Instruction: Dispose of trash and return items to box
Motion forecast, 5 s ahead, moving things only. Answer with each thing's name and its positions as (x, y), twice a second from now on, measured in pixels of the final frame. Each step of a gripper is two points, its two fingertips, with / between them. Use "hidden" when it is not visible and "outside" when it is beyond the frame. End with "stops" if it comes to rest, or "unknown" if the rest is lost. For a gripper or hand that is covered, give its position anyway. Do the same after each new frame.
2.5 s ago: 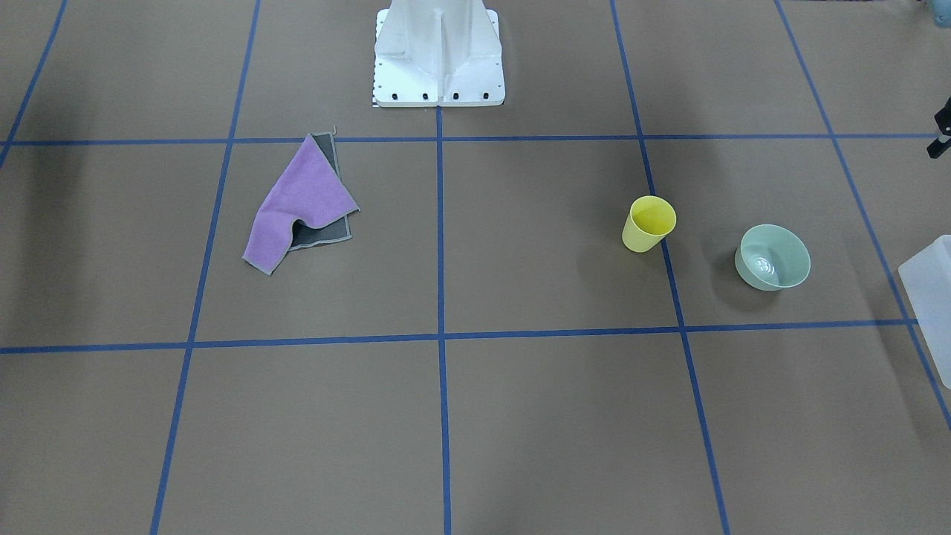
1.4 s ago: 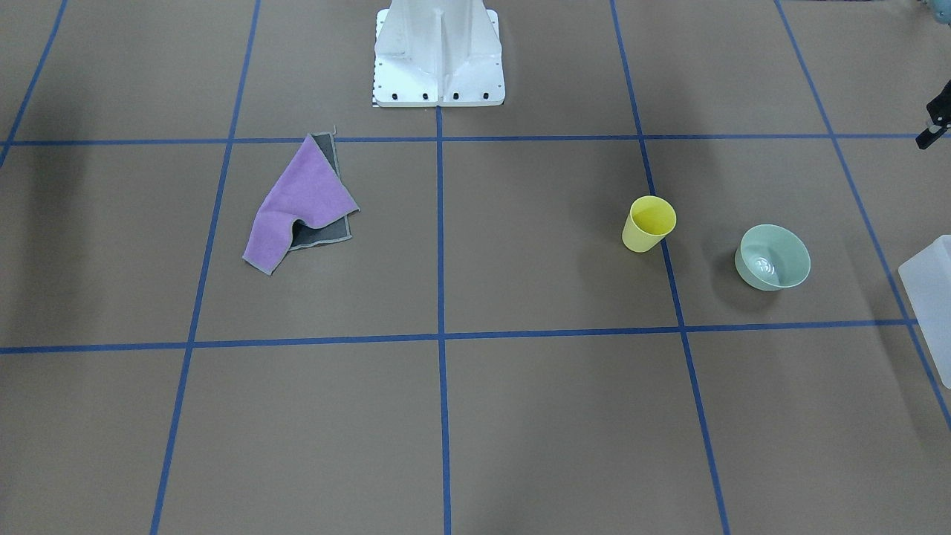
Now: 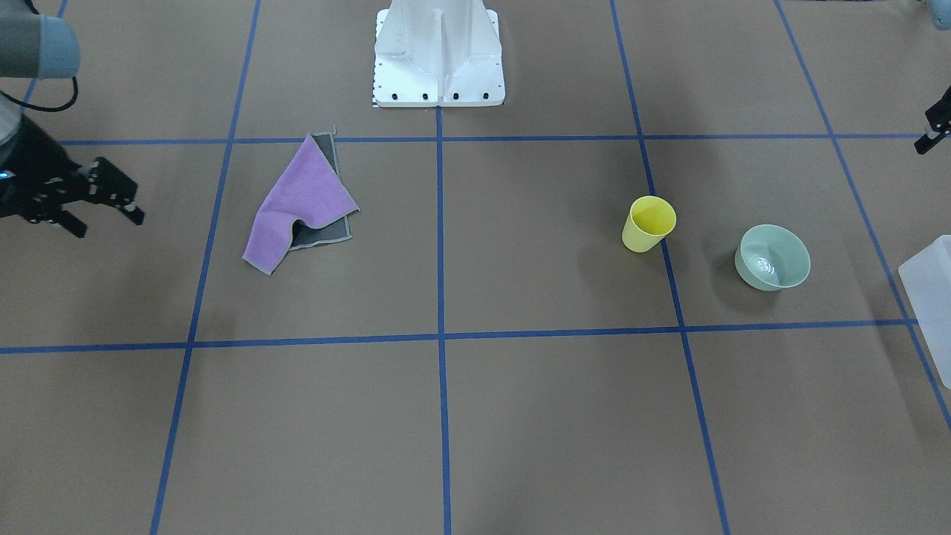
purple and grey cloth: (303, 207) (303, 207) (303, 207) (301, 207) (299, 207) (280, 211) (139, 218) (0, 223) hidden hidden hidden
robot's left gripper: outside/(920, 152) outside/(918, 153) outside/(917, 157) outside/(916, 158) outside/(916, 158) outside/(913, 157) outside/(909, 167) outside/(908, 172) outside/(909, 174) outside/(906, 182) (870, 192)/(823, 193)
robot's right gripper: (156, 204)/(105, 214) (298, 183)/(254, 197) (323, 189)/(287, 205) (319, 210)/(286, 225) (299, 219)/(290, 223) (267, 205)/(266, 206) (81, 178)/(80, 179) outside outside outside outside

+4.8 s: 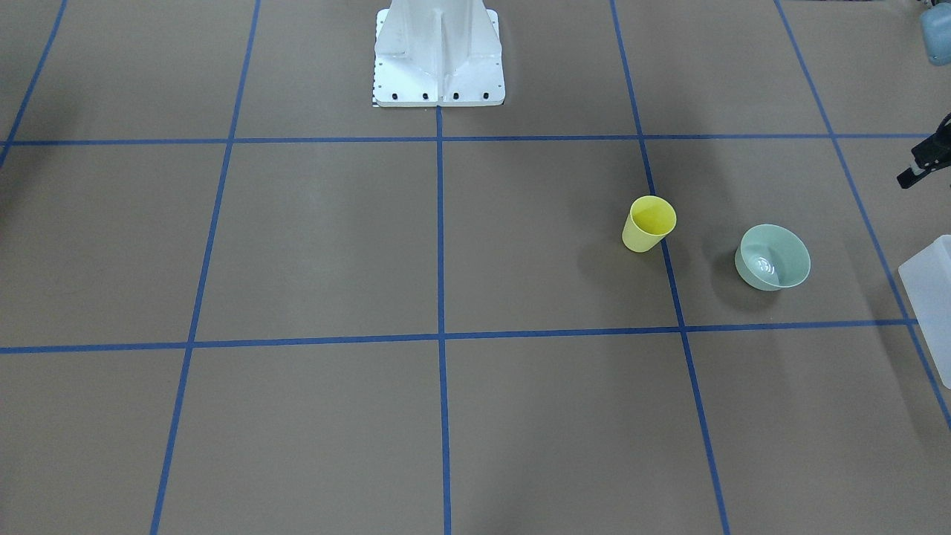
yellow cup: (648, 223) (648, 223) (648, 223) (665, 224) (696, 227) (728, 229) hidden hidden hidden hidden hidden
robot's left gripper: (918, 196)/(869, 193) (791, 185)/(744, 192) (717, 196)/(670, 203) (695, 207)/(650, 214) (671, 214)/(658, 216) (699, 218)/(698, 219) (890, 225)/(889, 225) outside outside outside outside
robot's right gripper: outside outside outside outside outside outside outside stops

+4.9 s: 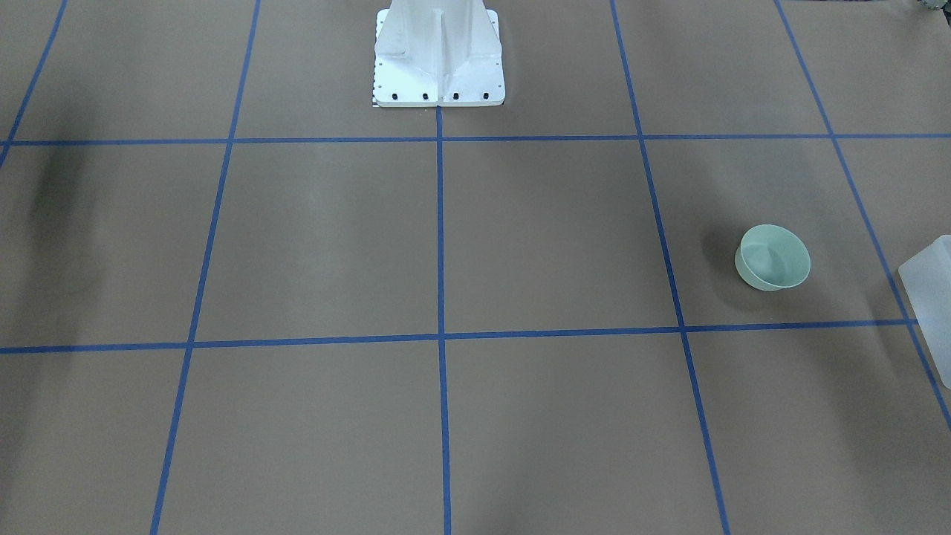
pale green bowl: (773, 257) (773, 257) (773, 257) (773, 257) (769, 257) (762, 256) (754, 256) (752, 256) (752, 256) (760, 254) (770, 252)
robot's left gripper: outside outside (914, 245)/(863, 249) (824, 239)/(781, 243) (796, 247)/(773, 249) (783, 242)/(771, 242) (790, 242)/(790, 242) (805, 254)/(796, 255) (805, 254)/(776, 258) (788, 251)/(767, 253) (769, 249)/(769, 249)

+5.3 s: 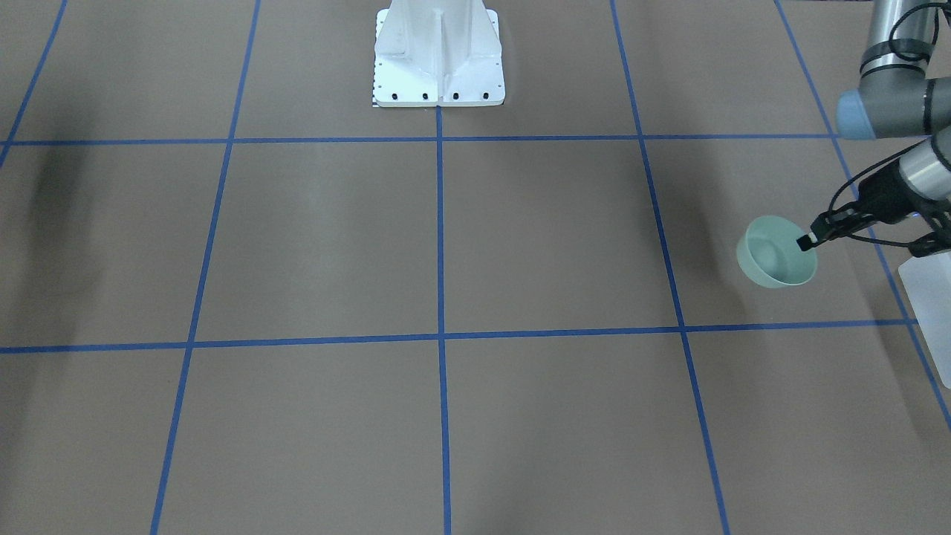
robot's left gripper: (799, 245)/(798, 245) outside outside outside outside outside outside (913, 211)/(863, 205) outside/(899, 198) outside/(906, 197) outside/(905, 195)
robot's right gripper: (4, 212)/outside (5, 213)/outside (5, 214)/outside (5, 216)/outside (6, 217)/outside (6, 217)/outside outside outside outside outside outside

